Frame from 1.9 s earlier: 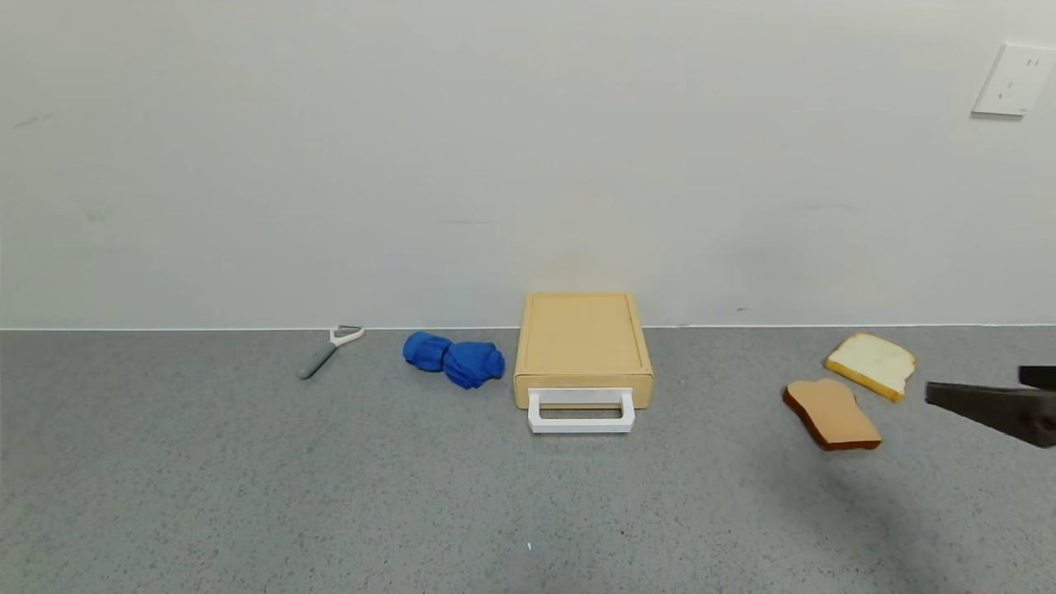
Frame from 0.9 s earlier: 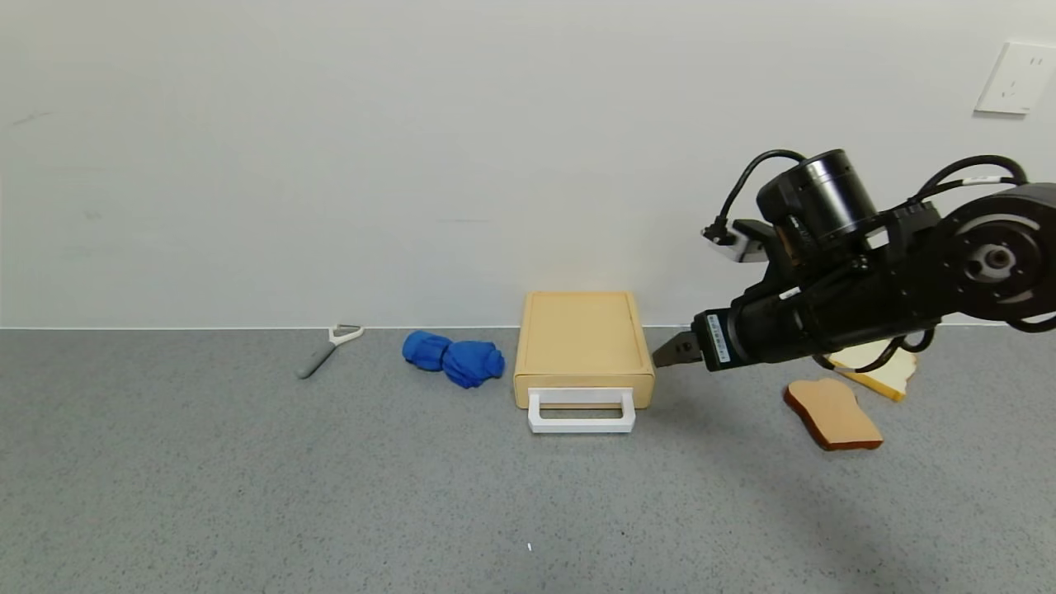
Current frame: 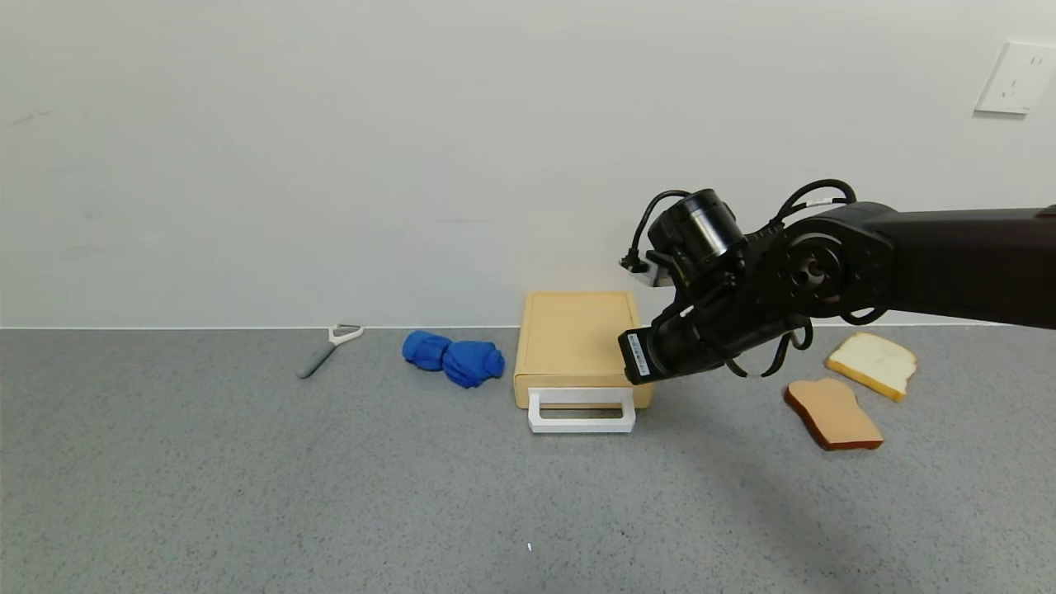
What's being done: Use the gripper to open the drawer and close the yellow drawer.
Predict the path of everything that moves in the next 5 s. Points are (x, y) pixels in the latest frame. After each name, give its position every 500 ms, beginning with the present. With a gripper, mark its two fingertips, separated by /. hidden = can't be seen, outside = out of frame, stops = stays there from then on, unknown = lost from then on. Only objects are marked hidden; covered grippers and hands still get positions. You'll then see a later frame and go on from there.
yellow drawer with white handle: (582, 363) (582, 363) (582, 363) (582, 363) (582, 363) (582, 364) (582, 367) (584, 378) (584, 394) (585, 402) (586, 412)
robot's right gripper: (630, 376)/(634, 375) (620, 385)/(623, 383) (593, 384)/(596, 382) (581, 394)/(583, 392) (577, 398)/(579, 396) (577, 406)/(580, 404) (578, 417)/(580, 416) (579, 437)/(582, 435) (583, 455)/(586, 453) (584, 470)/(587, 469) (587, 483)/(591, 481)

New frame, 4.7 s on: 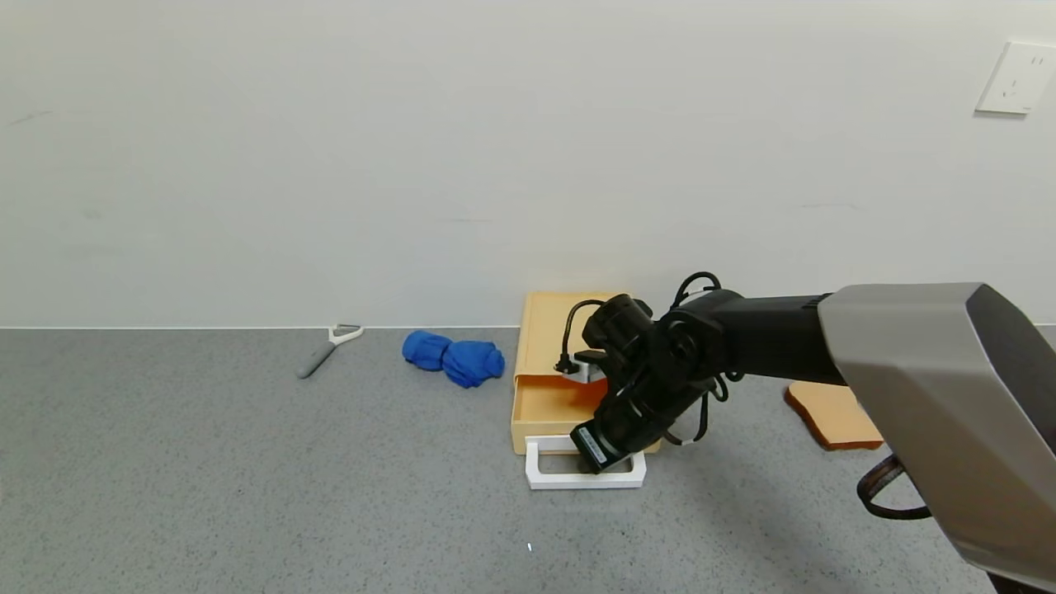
yellow drawer with white handle: (586, 406) (586, 417) (586, 432) (587, 446) stops
robot's right gripper: (584, 476)/(587, 474) (588, 491)/(592, 489) (587, 508)/(591, 507) (589, 524)/(593, 522) (585, 531)/(589, 529) (598, 518)/(603, 516) (680, 461)/(684, 459) (733, 442)/(737, 440) (786, 449)/(790, 447) (781, 442)/(785, 440) (751, 451)/(754, 449)

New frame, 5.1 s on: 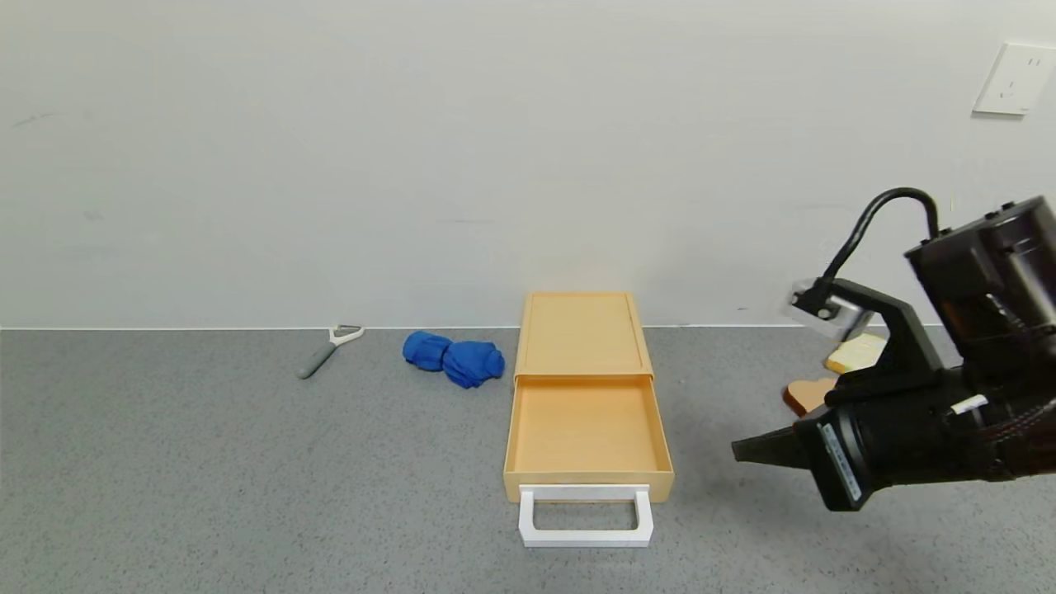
yellow drawer with white handle: (587, 449) (587, 449) (587, 449) (587, 449) (587, 449) (587, 449) (587, 448) (587, 443) (586, 436) (586, 429) (586, 426)
robot's right gripper: (741, 456)/(745, 453) (642, 491)/(647, 489) (584, 500)/(589, 498) (568, 503)/(572, 502) (555, 495)/(560, 494) (560, 508)/(565, 507) (566, 502)/(571, 500) (569, 481)/(574, 480) (577, 468)/(581, 467) (575, 460)/(579, 459) (574, 460)/(578, 458)

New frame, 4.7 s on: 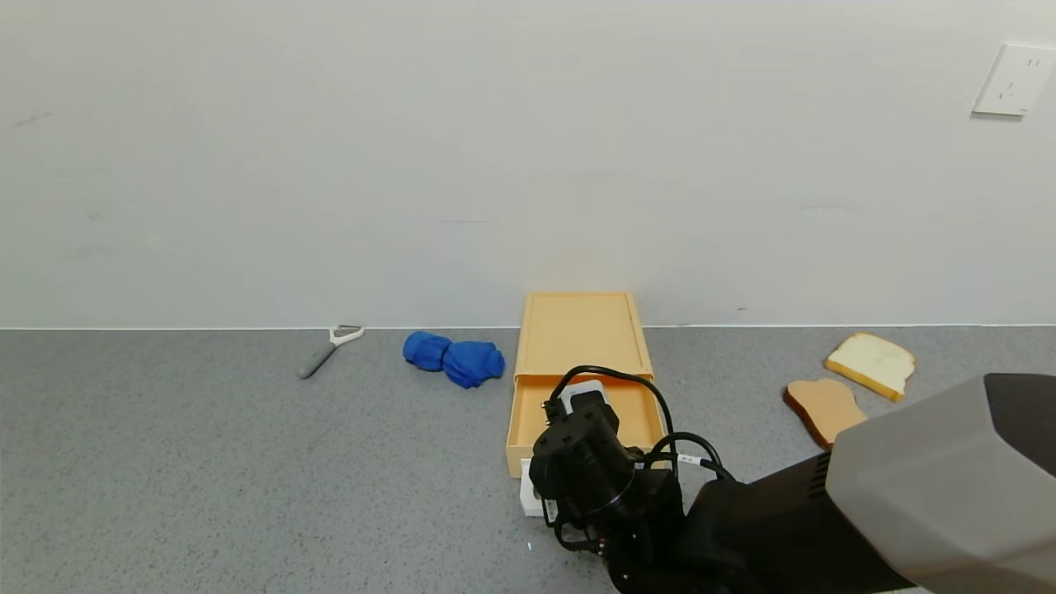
yellow drawer with white handle: (586, 426) (586, 426) (586, 426) (586, 421) (586, 410) (585, 397) (585, 384) (584, 370) stops
robot's right gripper: (576, 457)/(580, 456) (576, 461)/(580, 460) (581, 457)/(585, 456) (590, 448)/(594, 447) (592, 438)/(596, 437) (588, 421)/(592, 421) (585, 405)/(589, 404) (581, 390)/(585, 390) stops

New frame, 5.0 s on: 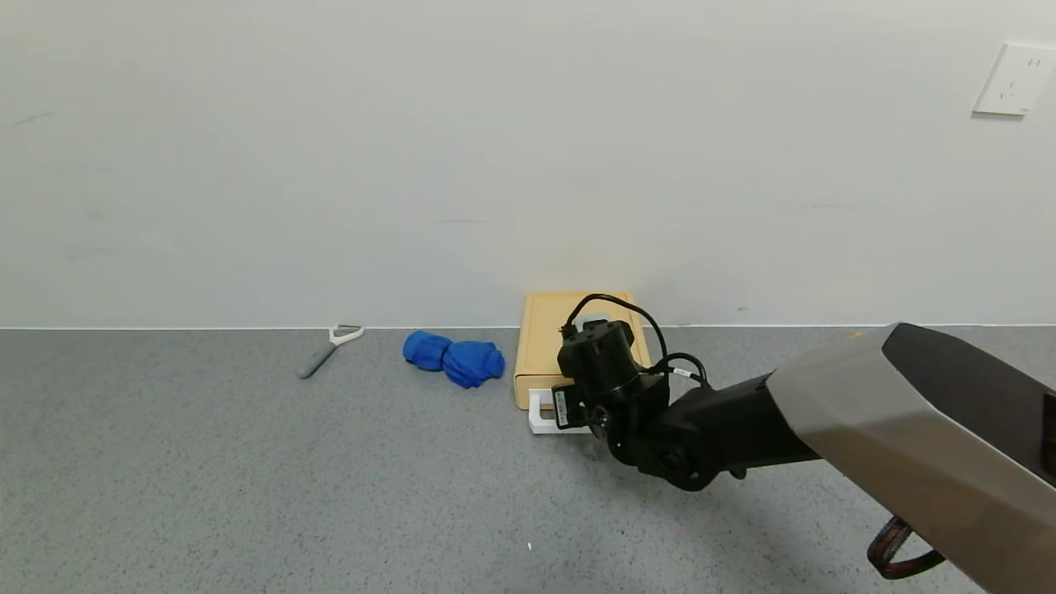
robot's right gripper: (581, 386)/(585, 385) (581, 386)/(585, 385) (613, 406)/(620, 402) (619, 421)/(661, 396) (682, 421)/(740, 387) (804, 429)/(874, 395) (976, 499)/outside outside outside outside outside

